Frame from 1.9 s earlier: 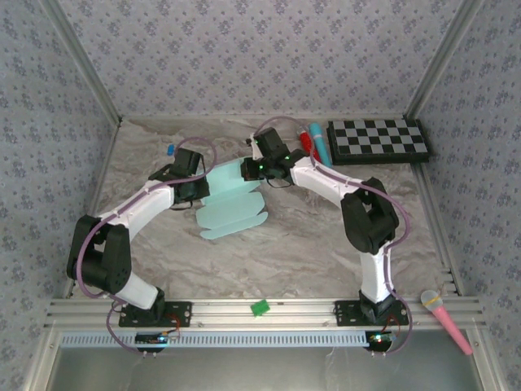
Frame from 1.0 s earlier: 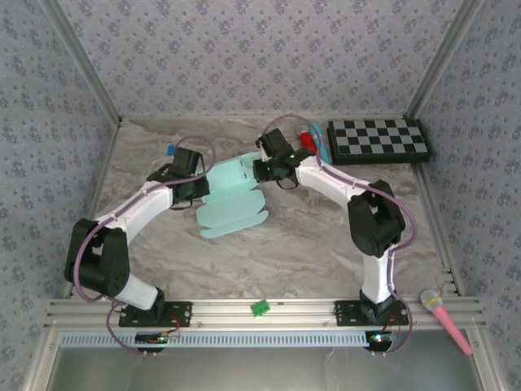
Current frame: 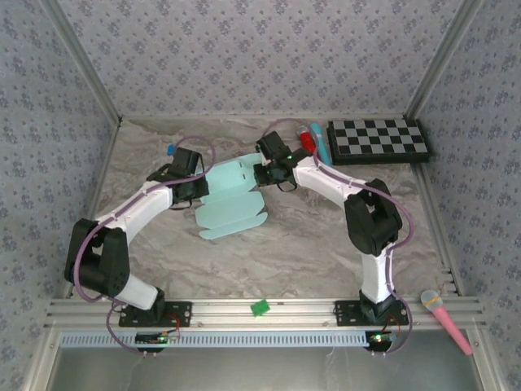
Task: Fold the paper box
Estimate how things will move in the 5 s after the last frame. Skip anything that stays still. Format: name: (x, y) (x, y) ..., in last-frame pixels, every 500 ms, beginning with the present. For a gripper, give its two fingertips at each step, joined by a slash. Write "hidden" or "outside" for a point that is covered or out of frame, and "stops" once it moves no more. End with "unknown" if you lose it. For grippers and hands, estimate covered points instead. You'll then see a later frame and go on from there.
robot's right gripper: (260, 177)/(263, 177) (249, 176)/(253, 176) (245, 177)/(250, 176) (250, 174)/(256, 173) (272, 161)/(279, 160) (281, 168)/(287, 166) (265, 174)/(271, 172) (259, 179)/(263, 176) (254, 181)/(259, 177) (248, 181)/(255, 176) (246, 180)/(253, 174)

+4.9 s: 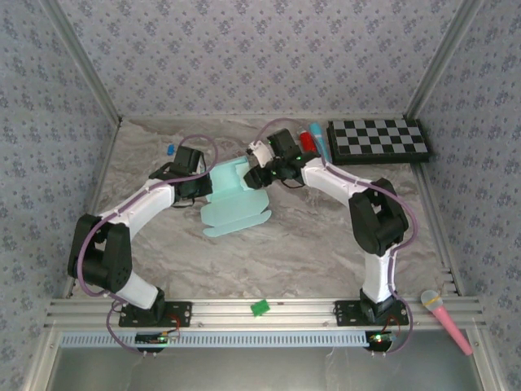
mint green paper box: (231, 195) (233, 195) (233, 195) (235, 195) (239, 194) stops
robot's right gripper: (246, 180)/(254, 174) (246, 176)/(254, 170) (247, 177)/(255, 171) (249, 177)/(256, 173) (254, 175)/(258, 172) (256, 169)/(258, 168) (257, 168)/(259, 167) (257, 172)/(260, 170) (257, 173)/(265, 169) stops

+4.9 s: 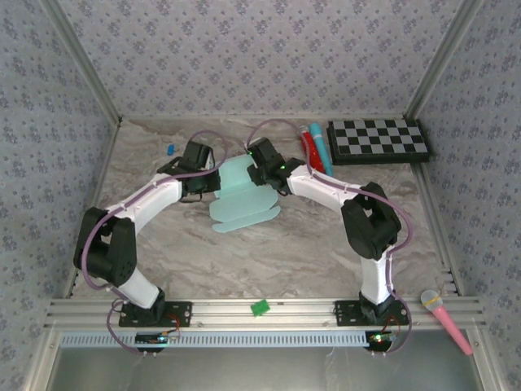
robot's right gripper: (257, 170)/(266, 166) (262, 164)/(264, 163) (259, 167)/(264, 165) (258, 167)/(266, 164) (259, 165)/(262, 163) (261, 164)/(263, 163) (262, 165)/(264, 165) (257, 170)/(265, 167) (256, 175)/(265, 172) (253, 179)/(263, 175) (253, 181)/(262, 178)

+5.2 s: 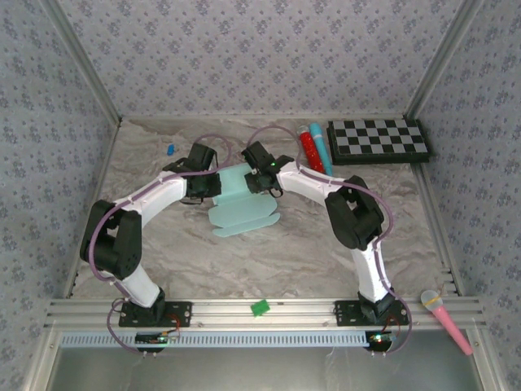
mint green paper box: (241, 200) (243, 199) (244, 198) (246, 198) (245, 200) (243, 200) (245, 196) (253, 191) (253, 197) (256, 198) (251, 200)
robot's left gripper: (211, 190)/(212, 189) (212, 190)/(214, 189) (214, 189)/(216, 188) (215, 189)/(216, 189) (215, 190)/(217, 190) (214, 191)/(216, 191) (213, 192)/(215, 191) (221, 197)/(223, 196) (229, 219)/(230, 218) (240, 224)/(240, 222) (238, 234)/(246, 214)
robot's right gripper: (255, 183)/(263, 180) (260, 181)/(265, 180) (263, 180)/(266, 179) (264, 181)/(266, 181) (264, 182)/(274, 180) (256, 182)/(272, 180) (257, 181)/(273, 178) (292, 163)/(309, 163) (318, 178)/(335, 178) stops

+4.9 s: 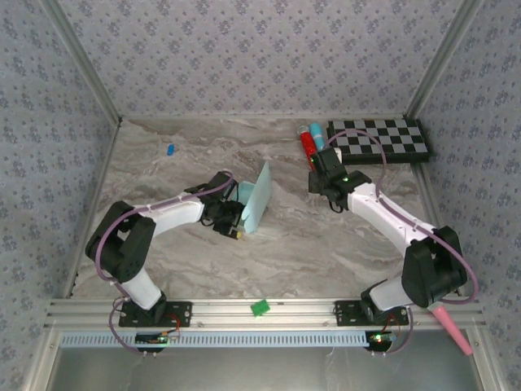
mint green paper box: (251, 200) (251, 200) (251, 199) (251, 198) (251, 198) (258, 196) (260, 195) stops
robot's left gripper: (240, 233)/(245, 217) (231, 218)/(245, 197) (208, 199)/(224, 189) (216, 198)/(216, 198) (221, 204)/(222, 204) (233, 222)/(234, 222) (224, 211)/(231, 209) (211, 183)/(220, 180) (226, 193)/(228, 192) (229, 209)/(231, 209) (227, 214)/(231, 213)
robot's right gripper: (317, 180)/(334, 181) (316, 183)/(333, 183) (304, 196)/(320, 197) (286, 208)/(290, 209) (276, 198)/(277, 198) (269, 183)/(272, 184) (286, 177)/(291, 178) (307, 203)/(312, 204) (295, 228)/(300, 229) (290, 213)/(294, 214) (295, 200)/(299, 200)

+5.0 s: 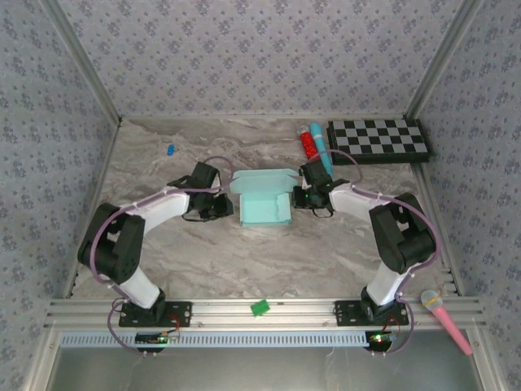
robot's left gripper: (227, 214)/(231, 212) (209, 196)/(220, 196) (227, 179)/(234, 182) (229, 178)/(236, 183) (234, 179)/(240, 184) (240, 180)/(240, 180) (241, 183)/(241, 184) stops
robot's right gripper: (296, 200)/(300, 200) (301, 199)/(307, 200) (299, 203)/(306, 204) (298, 204)/(305, 205) (293, 189)/(300, 190) (294, 191)/(302, 192) (291, 201)/(301, 201) (293, 206)/(304, 206) (294, 211)/(307, 212) (290, 218)/(301, 218) (292, 221)/(302, 220)

